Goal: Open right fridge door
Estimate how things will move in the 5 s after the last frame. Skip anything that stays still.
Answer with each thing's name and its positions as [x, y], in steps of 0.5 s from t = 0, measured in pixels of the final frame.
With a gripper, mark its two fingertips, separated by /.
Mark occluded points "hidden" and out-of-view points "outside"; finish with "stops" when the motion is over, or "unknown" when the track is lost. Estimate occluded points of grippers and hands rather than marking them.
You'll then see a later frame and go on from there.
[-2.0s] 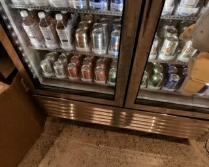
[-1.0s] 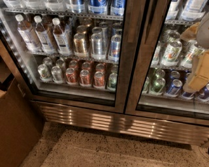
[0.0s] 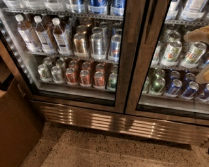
robot gripper: [185, 38]/[197, 79] [185, 39]/[199, 82] [186, 41]/[202, 84] [185, 41]/[204, 84] [181, 38]/[203, 79] [179, 37]/[201, 79] [171, 36]/[194, 79] [161, 35]/[184, 79] [157, 35]/[181, 78] [156, 35]/[180, 78] [155, 36]/[179, 77]

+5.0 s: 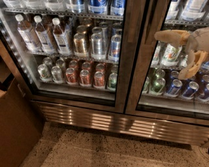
steel-framed glass fridge door: [173, 63] [173, 63] [173, 63] [175, 64] [178, 67] [182, 70] [183, 71] [183, 71] [180, 66] stops
robot gripper: [155, 36]/[179, 77] [159, 32]/[179, 74] [162, 27]/[179, 72] [164, 24]/[178, 69] [166, 23]/[177, 65] [168, 21]/[176, 61] [169, 21]/[173, 52] [169, 21]/[169, 40] [168, 14]/[166, 28] stops

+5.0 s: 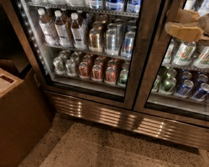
steel-framed glass fridge door: [180, 66] [180, 66] [180, 66] [180, 66] [180, 66] [179, 66] [178, 66] [177, 63] [175, 61] [174, 59] [171, 55]
robot gripper: [168, 14]/[166, 27] [167, 14]/[166, 26] [167, 14]/[167, 26] [166, 15]/[167, 25] [165, 15]/[167, 24] [163, 15]/[164, 23] [160, 14]/[163, 22] [155, 13]/[157, 20] [151, 11]/[151, 18] [148, 10]/[149, 16] [144, 7]/[144, 14]

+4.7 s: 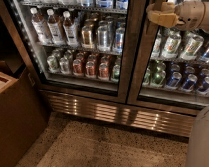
steel-framed glass fridge door: [173, 58] [169, 54] [168, 52] stops
robot gripper: [147, 9]/[148, 15] [142, 6]/[142, 14] [140, 5]/[140, 14] [140, 5]/[139, 14] [140, 2]/[139, 22] [142, 0]/[145, 28] [138, 0]/[142, 29] [134, 0]/[138, 29] [134, 0]/[134, 26] [133, 0]/[130, 18] [133, 0]/[129, 13]

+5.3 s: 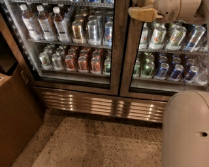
steel-framed glass fridge door: [168, 52] [167, 51] [166, 49] [166, 47] stops
robot gripper: [133, 0]/[129, 12] [131, 1]/[129, 12] [130, 2]/[129, 11] [131, 2]/[129, 12] [133, 2]/[130, 12] [134, 3]/[133, 15] [136, 4]/[135, 18] [140, 4]/[141, 20] [151, 1]/[152, 21] [163, 0]/[164, 20] [166, 0]/[167, 19]

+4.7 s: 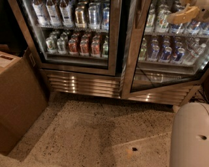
steel-framed glass fridge door: [167, 47] [166, 46] [167, 47] [167, 47] [168, 47] [168, 48] [169, 48] [169, 48] [169, 49] [172, 50] [173, 51]
robot gripper: [168, 0]/[168, 19] [165, 0]/[166, 19] [167, 0]/[168, 22] [171, 0]/[173, 26] [177, 0]/[181, 30] [179, 5]/[182, 39] [175, 15]/[178, 53] [176, 18]/[178, 57] [177, 31]/[180, 72] [173, 48]/[175, 100] [171, 57]/[173, 109]

